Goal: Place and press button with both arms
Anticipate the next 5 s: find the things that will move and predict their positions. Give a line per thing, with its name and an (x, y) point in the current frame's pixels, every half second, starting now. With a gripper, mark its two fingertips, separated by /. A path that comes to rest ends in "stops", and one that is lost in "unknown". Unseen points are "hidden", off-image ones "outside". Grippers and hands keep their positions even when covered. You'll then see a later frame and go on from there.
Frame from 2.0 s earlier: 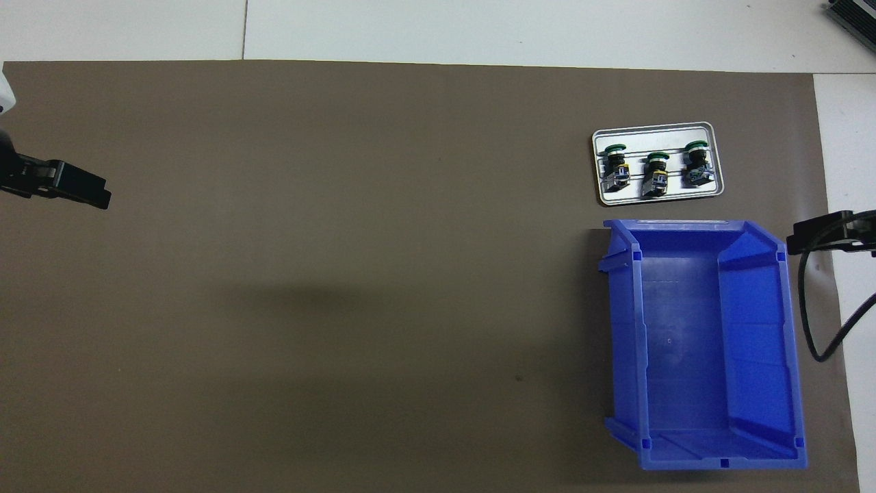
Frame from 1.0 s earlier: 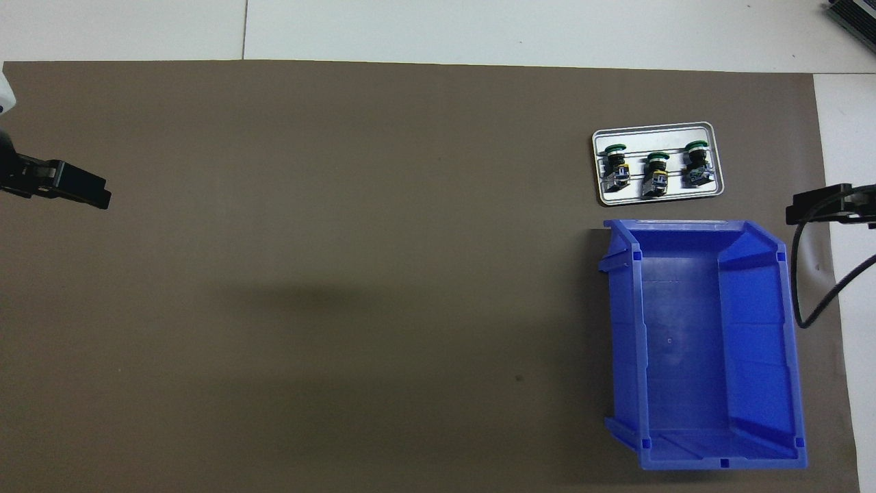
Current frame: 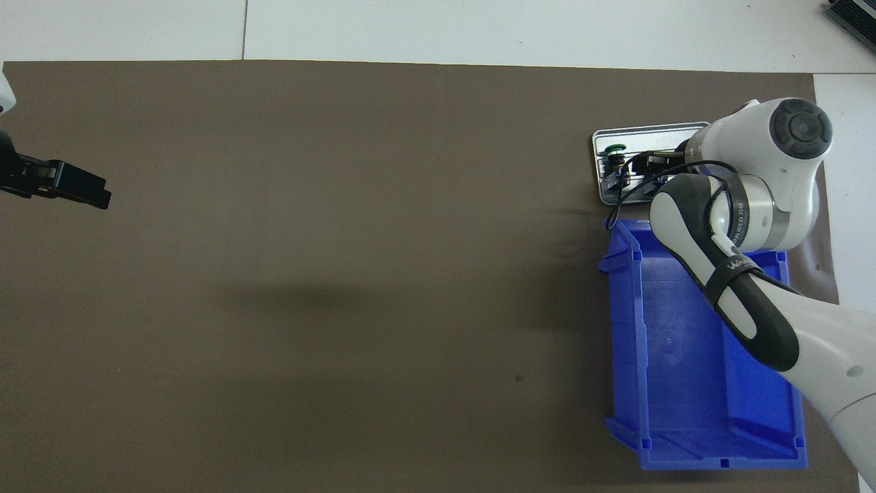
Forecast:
green-capped push button: (656, 174) (656, 174) (663, 168) (702, 122) hidden hidden hidden (378, 270) hidden hidden (378, 270)
robot's left gripper: (100, 199)/(26, 189) (100, 199)/(26, 189) (100, 199)/(26, 189) (100, 199)/(26, 189) (100, 199)/(26, 189) (100, 199)/(26, 189) (100, 199)/(26, 189) (100, 199)/(26, 189) (100, 199)/(26, 189) (111, 201)/(39, 189) (210, 220)/(151, 188)
robot's right gripper: (686, 174)/(641, 170) (678, 186)/(642, 182) (675, 175)/(659, 173) (705, 135)/(688, 127) (595, 156)/(587, 138) (454, 221)/(452, 202) (373, 273)/(371, 256) (369, 282)/(368, 265) (374, 278)/(369, 250) (443, 241)/(423, 187) (609, 191)/(564, 151)

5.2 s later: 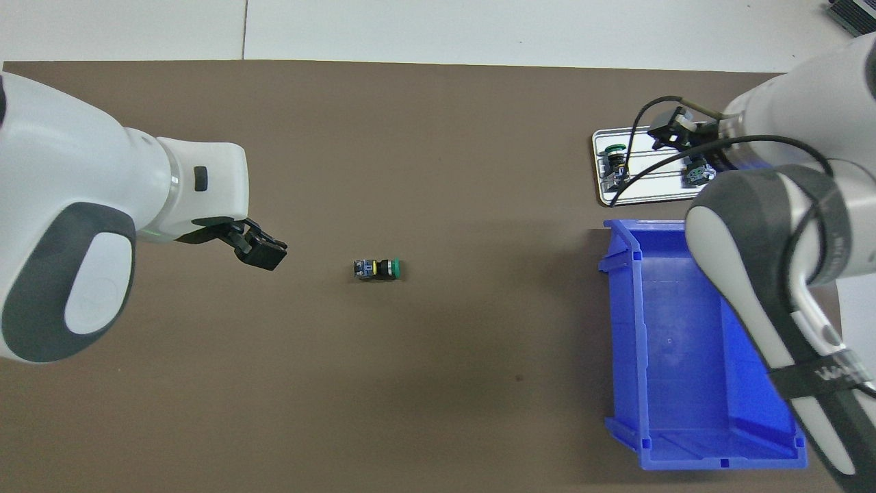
robot's left gripper: (274, 245)/(227, 203) (343, 297)/(322, 242) (372, 297)/(359, 243) (377, 293)/(364, 245) (401, 297)/(387, 253) (401, 297)/(388, 253) (396, 291)/(382, 247) (394, 294)/(380, 250) (392, 290)/(382, 258) (390, 277)/(384, 261) (385, 264)/(379, 249)
robot's right gripper: (710, 176)/(655, 145) (853, 204)/(779, 182) outside/(802, 218) (869, 244)/(791, 231) (870, 244)/(791, 232) (857, 243)/(779, 233) stops

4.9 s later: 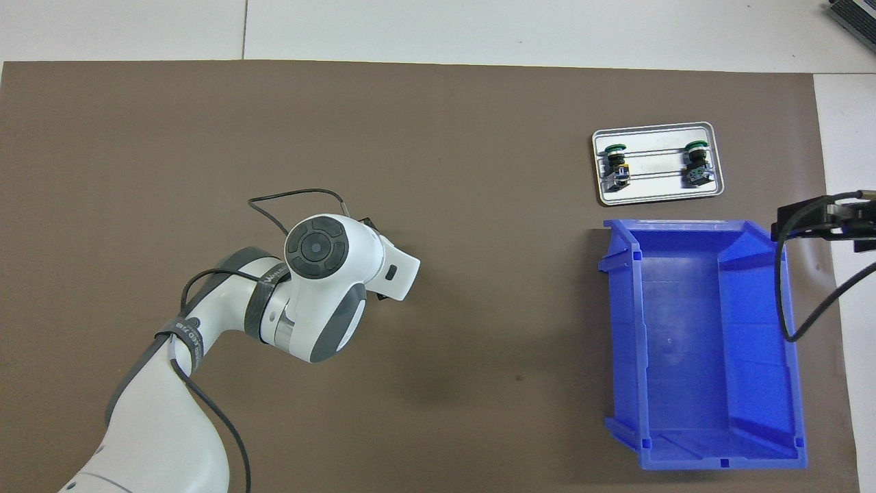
green-capped push button: hidden hidden (382, 236) (377, 244) (380, 270) (378, 289) (375, 300) stops
robot's left gripper: (389, 267)/(383, 251) (381, 258)/(374, 243) (390, 242)/(383, 227) (381, 253)/(377, 238) (387, 282)/(385, 264) (382, 306)/(381, 288) (382, 312)/(379, 292) (380, 320)/(378, 293) (381, 333)/(378, 295) (385, 320)/(383, 282) (386, 201)/(373, 174)

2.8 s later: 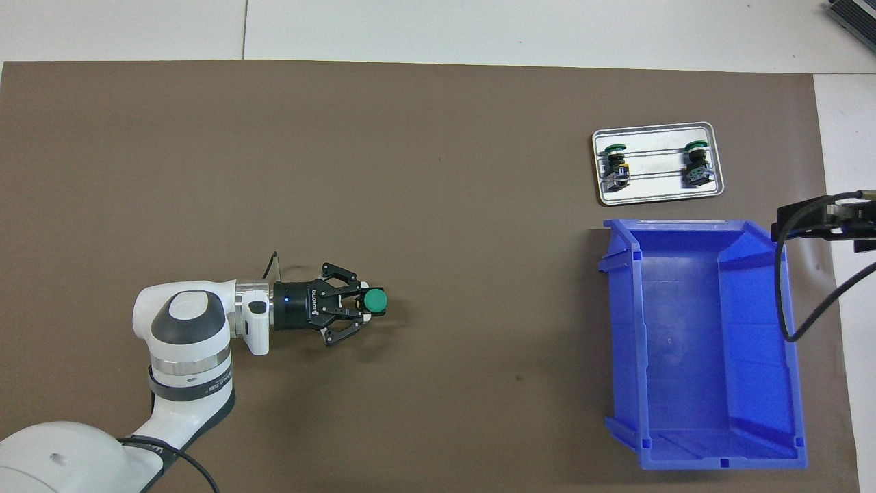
robot's left gripper: (382, 307)/(380, 289) (380, 319)/(378, 294) (379, 329)/(376, 291) (386, 336)/(384, 297) (382, 249)/(376, 216) (410, 192)/(384, 170) (410, 189)/(396, 179) (411, 190)/(395, 180) (413, 196)/(391, 184) stops

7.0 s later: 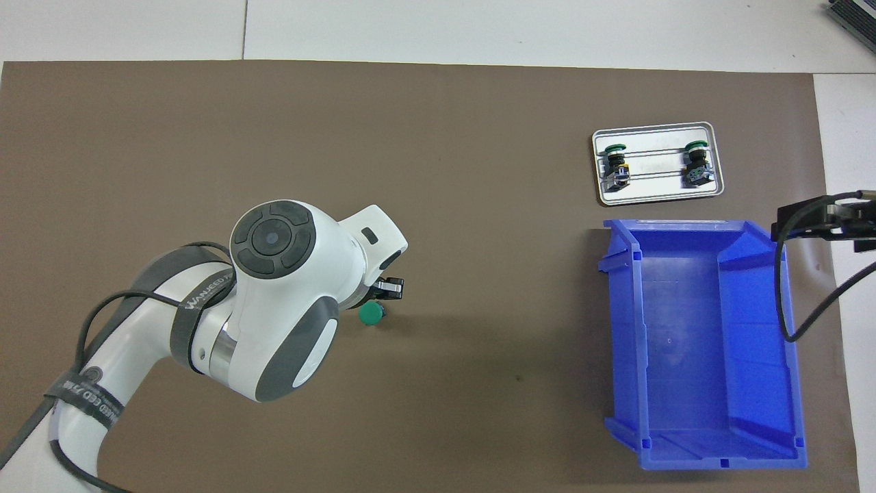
robot's left gripper: (372, 291)/(370, 291) (372, 306)/(371, 305) (369, 309)/(368, 309) (375, 303)/(369, 303) (305, 228)/(295, 228) (146, 200)/(135, 200) (96, 202)/(80, 201) (128, 200)/(66, 197) (151, 193)/(79, 190) (162, 204)/(94, 201) (161, 205)/(92, 202)
robot's right gripper: (857, 243)/(778, 234) (857, 243)/(778, 234) (857, 243)/(778, 234) (857, 243)/(778, 234) (857, 243)/(778, 234) (857, 243)/(778, 234) (857, 243)/(778, 234) (857, 243)/(778, 234) (871, 247)/(792, 235) (736, 231)/(666, 216) (512, 264)/(463, 230)

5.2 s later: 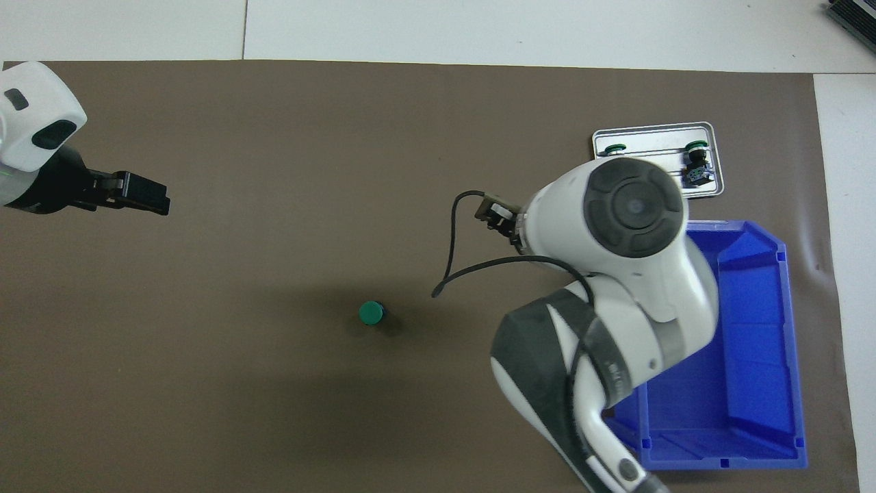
robot's right gripper: (471, 281)/(428, 244) (414, 317)/(379, 275) (392, 329)/(359, 290) (390, 324)/(358, 287) (386, 319)/(363, 292) (390, 298)/(377, 285) (476, 251)/(458, 238) (634, 224)/(612, 217) (729, 258)/(707, 256) (700, 296)/(681, 295) (689, 306)/(668, 305)

